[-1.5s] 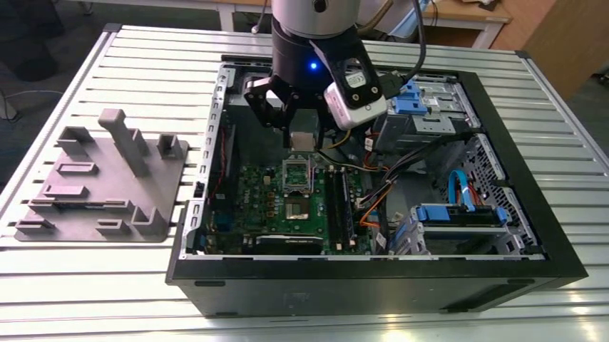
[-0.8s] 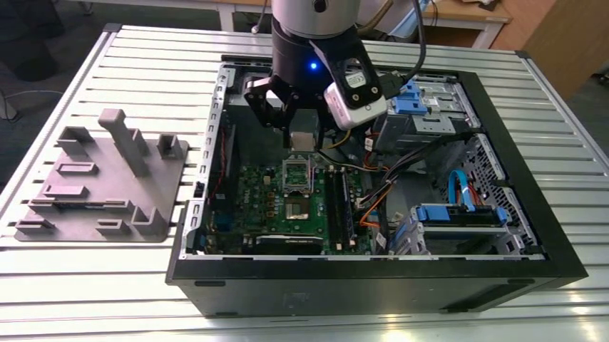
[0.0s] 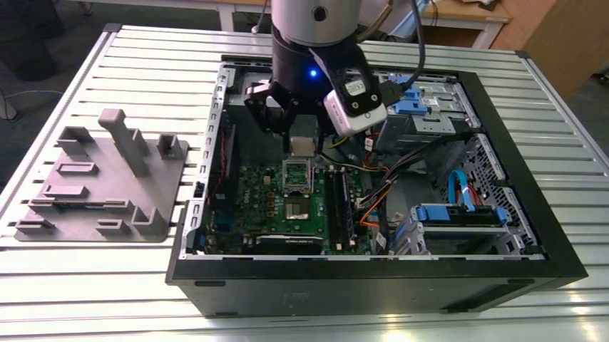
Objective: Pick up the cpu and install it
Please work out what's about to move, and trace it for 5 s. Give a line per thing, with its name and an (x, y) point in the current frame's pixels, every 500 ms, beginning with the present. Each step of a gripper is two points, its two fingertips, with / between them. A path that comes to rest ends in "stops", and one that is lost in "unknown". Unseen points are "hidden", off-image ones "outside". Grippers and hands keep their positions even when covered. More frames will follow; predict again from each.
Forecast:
square silver CPU: (303, 145) (302, 149) (302, 153) (301, 157) (301, 161) (300, 164) (300, 167) stops
gripper: (319, 155)/(291, 156) (319, 161)/(291, 161) (318, 165)/(291, 166) (317, 169)/(291, 170) (317, 170)/(291, 170) (317, 172)/(291, 172) (317, 175)/(290, 175) stops

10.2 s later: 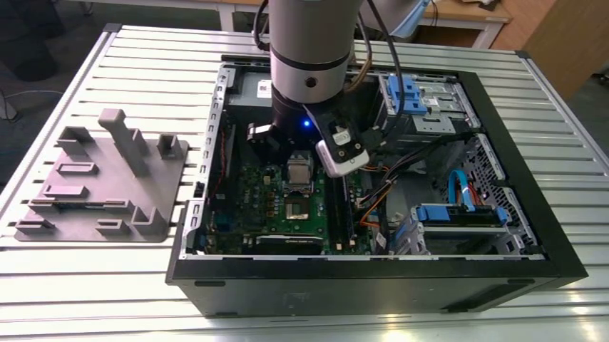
square silver CPU: (299, 174) (299, 175) (299, 175) (299, 176) (299, 179) (299, 179) (299, 180) (298, 181) (297, 183) (297, 186) (296, 188)
gripper: (315, 182)/(290, 183) (315, 184)/(290, 184) (315, 184)/(290, 185) (315, 185)/(290, 186) (314, 188)/(290, 188) (314, 188)/(290, 188) (315, 188)/(290, 188) (314, 189)/(290, 190) (313, 191)/(289, 192) (312, 194)/(288, 194) (312, 196)/(288, 197)

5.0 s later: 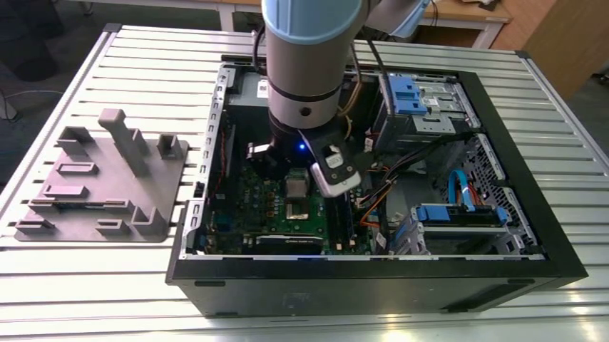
square silver CPU: (296, 188) (295, 190) (295, 192) (295, 193) (296, 194) (296, 197) (298, 199) (298, 201) stops
gripper: (312, 196)/(288, 197) (311, 198)/(288, 199) (311, 201)/(288, 201) (311, 201)/(288, 201) (311, 202)/(288, 203) (312, 205)/(289, 206) (314, 208)/(290, 208) (315, 210)/(291, 210) stops

